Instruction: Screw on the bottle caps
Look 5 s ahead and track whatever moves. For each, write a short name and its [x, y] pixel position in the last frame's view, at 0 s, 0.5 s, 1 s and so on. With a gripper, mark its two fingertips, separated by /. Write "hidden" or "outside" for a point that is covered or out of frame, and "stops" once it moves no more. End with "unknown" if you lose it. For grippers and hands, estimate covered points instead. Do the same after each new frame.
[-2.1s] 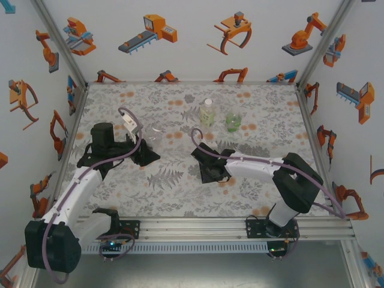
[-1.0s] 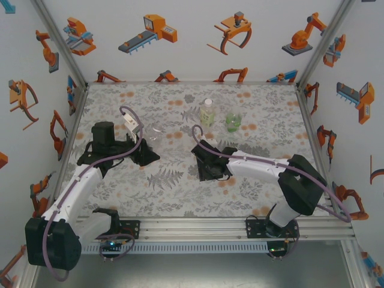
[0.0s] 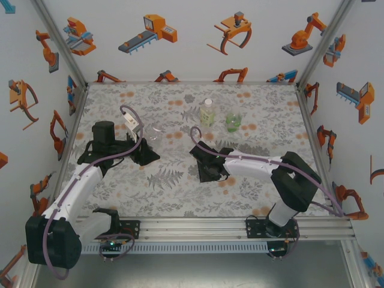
clear plastic bottle: [149, 147] [149, 147] [149, 147] [149, 147] [149, 147] [151, 148] [153, 150] [156, 152] [161, 150] [169, 152] [173, 152]
white and blue bottle cap: hidden hidden [208, 176] [208, 176] [208, 176] hidden hidden hidden hidden [203, 141] [200, 141]
robot's left gripper: [153, 141]/[159, 147] [153, 142]/[159, 147] [154, 142]/[159, 148] [153, 142]/[159, 148] [153, 142]/[159, 147] [153, 142]/[159, 147] [153, 142]/[159, 147] [158, 146]/[164, 152] [168, 140]/[173, 151] [178, 142]/[180, 156] [182, 142]/[184, 157]
robot's right gripper: [201, 171]/[207, 170] [202, 169]/[206, 169] [209, 164]/[214, 168] [211, 163]/[218, 167] [203, 167]/[212, 168] [204, 168]/[212, 168] [203, 167]/[210, 167] [203, 166]/[210, 165] [205, 137]/[211, 136] [204, 126]/[209, 127] [203, 122]/[207, 125]

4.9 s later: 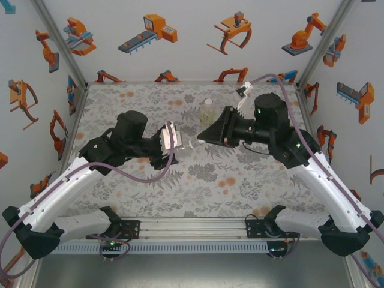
clear plastic bottle: [173, 152] [174, 151] [174, 150] [174, 151] [175, 152] [179, 154] [181, 158] [181, 160] [181, 159] [181, 155] [181, 151]
white and blue bottle cap: [200, 141] [198, 141] [197, 141] [197, 142] [199, 143] [203, 145] [205, 148] [205, 150] [204, 149] [205, 145] [205, 140]
robot's left gripper: [181, 142]/[184, 157] [182, 141]/[185, 155] [182, 139]/[185, 154] [182, 140]/[185, 155] [185, 141]/[187, 157] [189, 145]/[190, 160] [190, 151]/[191, 166] [191, 151]/[192, 166] [191, 150]/[192, 165] [189, 144]/[192, 159] [190, 140]/[193, 155]
robot's right gripper: [203, 123]/[208, 126] [202, 124]/[206, 128] [200, 124]/[204, 128] [199, 127]/[203, 130] [199, 130]/[202, 128] [200, 148]/[200, 137] [204, 157]/[202, 144] [203, 155]/[203, 138] [204, 150]/[205, 132] [218, 112]/[226, 114] [214, 121]/[220, 131]

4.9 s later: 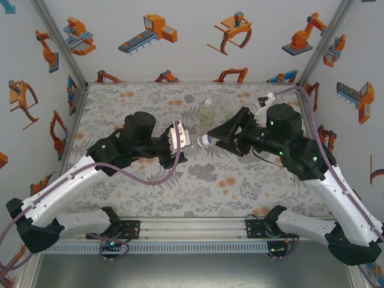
clear plastic bottle: [181, 151] [181, 151] [181, 152] [182, 154] [182, 157] [183, 161] [183, 165] [183, 166] [184, 164] [184, 161] [184, 157]
white and blue bottle cap: [205, 140] [205, 142] [204, 142] [204, 145] [204, 148] [206, 153] [207, 157] [208, 159] [209, 156] [208, 152] [207, 147]
robot's left gripper: [190, 140]/[193, 155] [191, 141]/[193, 156] [190, 142]/[193, 156] [191, 144]/[193, 159] [192, 148]/[194, 163] [193, 153]/[194, 168] [194, 158]/[194, 173] [194, 161]/[193, 175] [195, 159]/[194, 173] [195, 155]/[195, 169] [193, 147]/[195, 162]
robot's right gripper: [217, 122]/[223, 131] [212, 126]/[216, 133] [211, 127]/[214, 133] [208, 129]/[212, 134] [204, 134]/[209, 133] [200, 147]/[202, 139] [204, 159]/[203, 149] [204, 165]/[203, 153] [205, 170]/[203, 146] [206, 161]/[209, 136] [216, 125]/[224, 125]

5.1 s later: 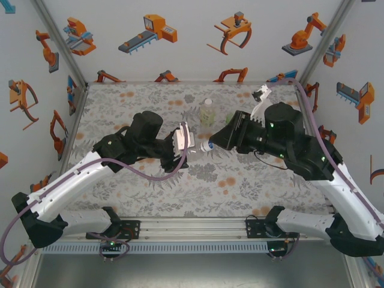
clear plastic bottle: [184, 156] [183, 156] [182, 158] [181, 159] [179, 161] [179, 163] [180, 163] [182, 161] [182, 159] stops
white and blue bottle cap: [207, 146] [206, 147] [205, 149] [204, 149] [201, 153] [202, 156] [204, 154] [205, 152] [206, 150] stops
robot's left gripper: [192, 147]/[195, 161] [192, 147]/[194, 161] [191, 149]/[192, 164] [190, 150]/[191, 165] [190, 153]/[191, 168] [188, 156]/[189, 171] [190, 156]/[191, 170] [193, 153]/[194, 167] [192, 149]/[194, 163] stops
robot's right gripper: [216, 125]/[225, 127] [213, 133]/[221, 139] [210, 131]/[217, 138] [208, 132]/[213, 137] [196, 140]/[200, 134] [198, 160]/[195, 150] [200, 161]/[198, 147] [207, 145]/[211, 131] [222, 123]/[229, 128] [217, 133]/[223, 141] [214, 133]/[218, 139]

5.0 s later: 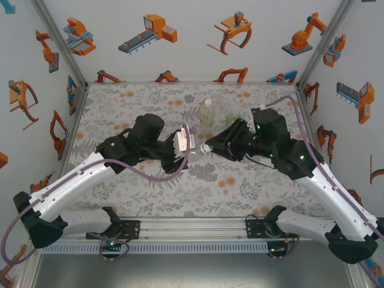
white and blue bottle cap: [206, 148] [205, 149] [202, 154] [204, 156] [204, 154] [204, 149] [205, 147] [206, 147] [206, 148] stops
robot's left gripper: [192, 148]/[194, 163] [190, 150]/[193, 164] [190, 156]/[191, 171] [190, 157]/[191, 172] [191, 155]/[191, 170] [190, 150]/[191, 165] [191, 147]/[194, 161] [191, 148]/[194, 162] [192, 148]/[194, 162] stops
robot's right gripper: [214, 133]/[218, 139] [208, 134]/[213, 138] [199, 151]/[199, 142] [204, 161]/[201, 151] [205, 164]/[202, 144] [212, 142]/[216, 129] [219, 125]/[226, 133] [212, 132]/[217, 140] [212, 134]/[216, 140] [209, 136]/[214, 140] [207, 136]/[212, 139]

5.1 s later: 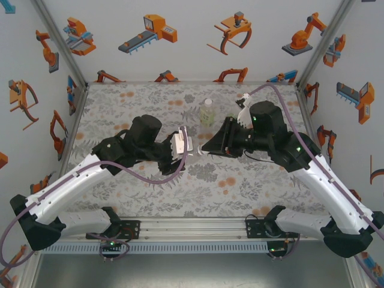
robot's left gripper: [190, 150]/[192, 164] [192, 151]/[194, 166] [194, 157]/[194, 172] [193, 160]/[192, 174] [190, 157]/[191, 171] [189, 155]/[190, 169] [188, 155]/[189, 169] [193, 152]/[194, 167] stops
robot's right gripper: [207, 135]/[212, 138] [207, 137]/[211, 137] [205, 155]/[205, 145] [206, 161]/[205, 151] [203, 146]/[207, 142] [206, 141]/[209, 146] [205, 142]/[210, 148] [203, 138]/[211, 148] [206, 134]/[216, 141] [217, 140]/[224, 130] [207, 150]/[210, 132]

